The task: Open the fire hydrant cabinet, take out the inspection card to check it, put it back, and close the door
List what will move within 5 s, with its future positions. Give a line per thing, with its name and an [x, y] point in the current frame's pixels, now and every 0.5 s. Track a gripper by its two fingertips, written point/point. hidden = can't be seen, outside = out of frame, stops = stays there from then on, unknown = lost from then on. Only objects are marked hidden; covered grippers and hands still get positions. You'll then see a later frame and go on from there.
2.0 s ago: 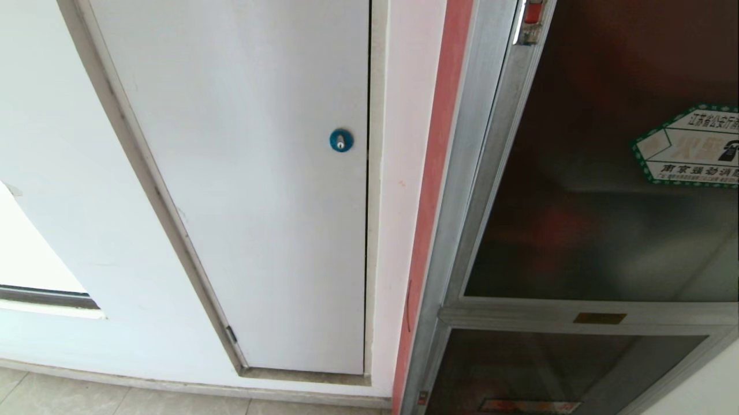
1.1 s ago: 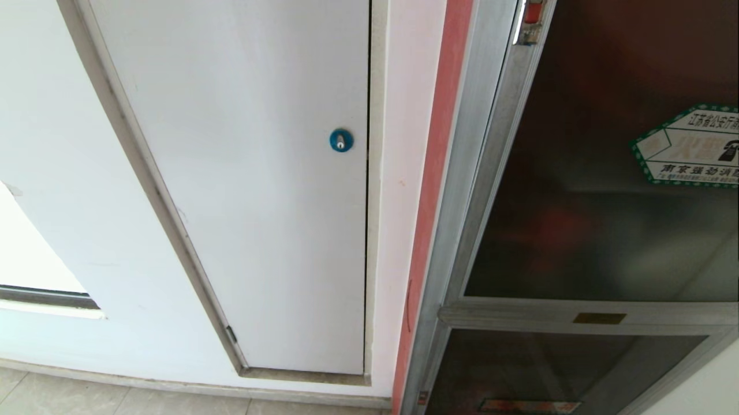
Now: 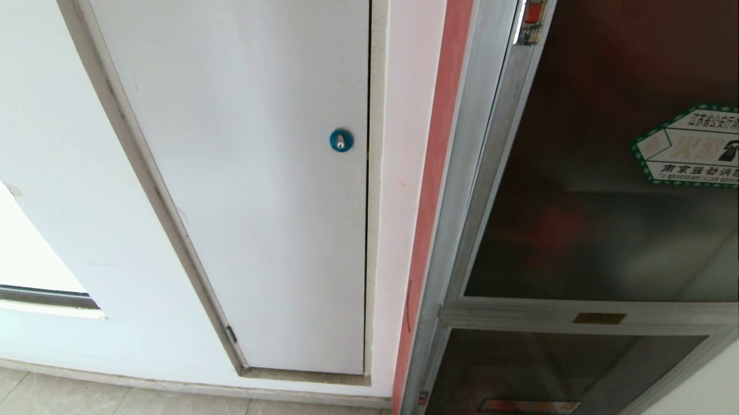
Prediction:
robot's right gripper: outside outside [590, 59]/[590, 59] outside outside [528, 14]/[529, 14] [526, 11]/[527, 12] [528, 14]/[529, 15] [527, 21]/[528, 22] [528, 25]/[529, 25] [566, 5]/[567, 6]

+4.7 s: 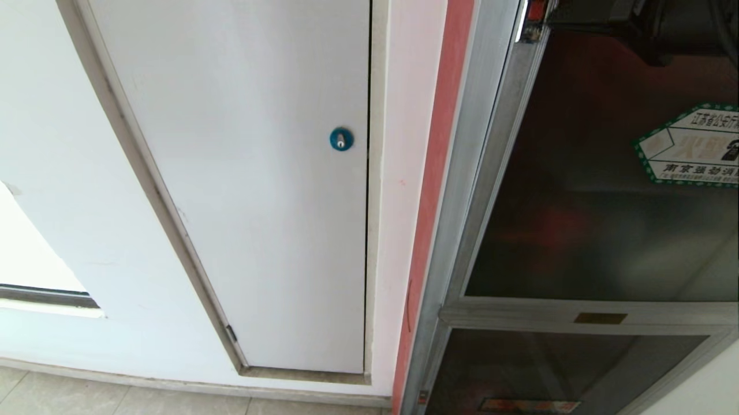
robot's right gripper: [543, 18]/[544, 19] outside [564, 43]/[565, 44] [569, 43]/[571, 43] [548, 56]/[550, 55] [514, 36]/[575, 32] outside outside outside outside outside

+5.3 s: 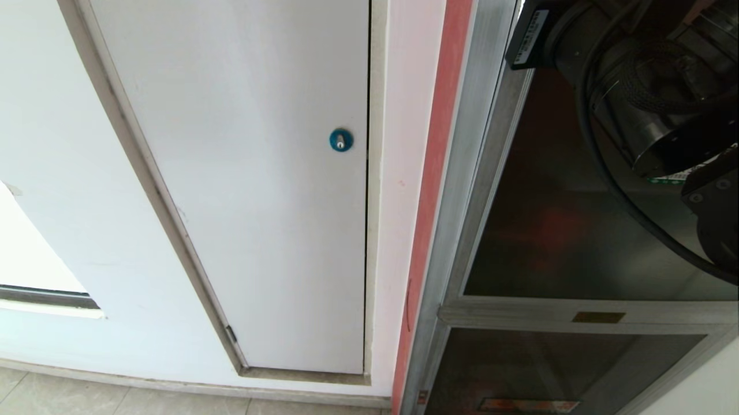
robot's right gripper: [520, 3]/[531, 2] outside outside outside outside outside [559, 11]/[608, 4] [538, 41]/[628, 25] [613, 63]/[697, 51] outside outside

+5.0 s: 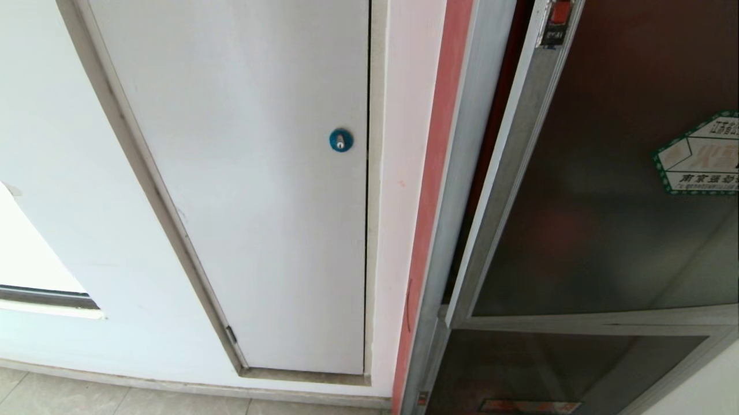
robot's left gripper: outside outside outside outside outside outside outside outside [55, 334]/[57, 335] [251, 241]/[252, 242] [370, 208]/[372, 209]

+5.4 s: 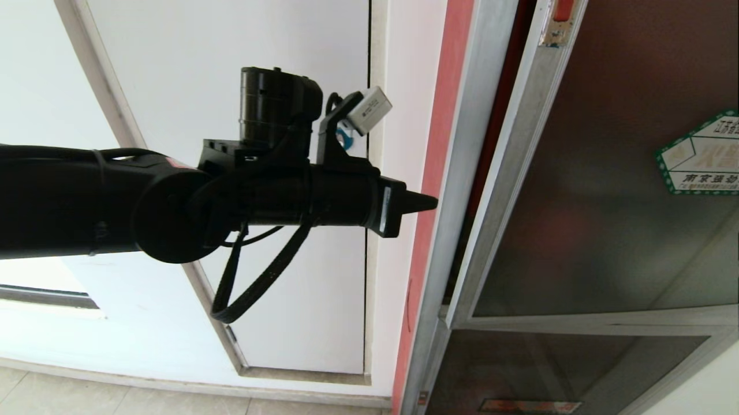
metal-framed glass cabinet door: [614, 171] [614, 171] [614, 171] [615, 171] [618, 174] [629, 192] [651, 239] [672, 322] [708, 361] hidden hidden
robot's left gripper: [428, 210]/[430, 211] [457, 212]/[459, 213] [465, 205]/[467, 206] [470, 203]/[472, 203] [486, 209]/[488, 209] [516, 220]/[518, 222] [567, 262]/[570, 264] [638, 303]/[643, 307] [726, 360]/[731, 364] outside/[615, 309] outside

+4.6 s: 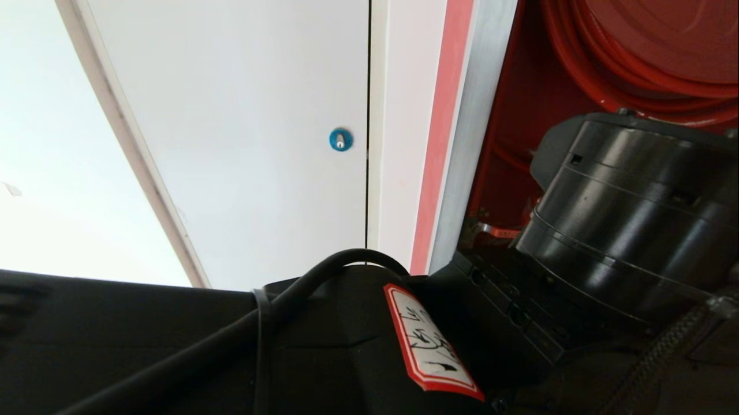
robot's left gripper: outside outside [514, 346]/[516, 349] [329, 285]/[330, 286] [132, 256]/[134, 257] [1, 332]/[4, 334] outside outside outside stops

